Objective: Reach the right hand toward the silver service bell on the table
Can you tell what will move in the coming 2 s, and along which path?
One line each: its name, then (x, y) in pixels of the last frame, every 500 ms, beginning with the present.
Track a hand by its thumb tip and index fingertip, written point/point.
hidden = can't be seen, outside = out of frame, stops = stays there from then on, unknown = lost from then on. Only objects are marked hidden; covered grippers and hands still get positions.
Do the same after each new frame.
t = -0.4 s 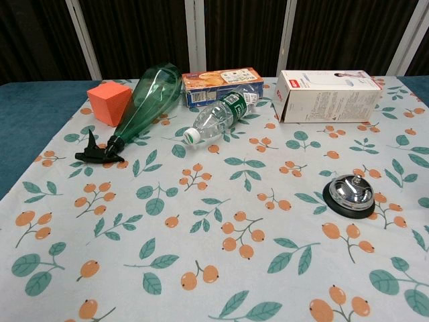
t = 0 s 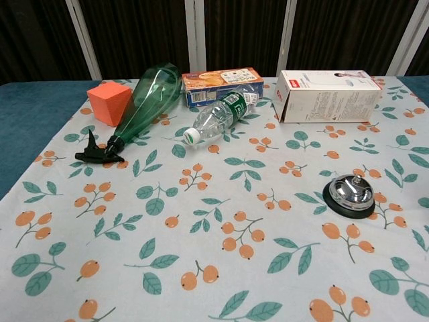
robot hand with orange fingertips: outside (428, 171)/(420, 119) (394, 199)/(361, 146) (391, 229)/(347, 173) (388, 222)/(347, 171)

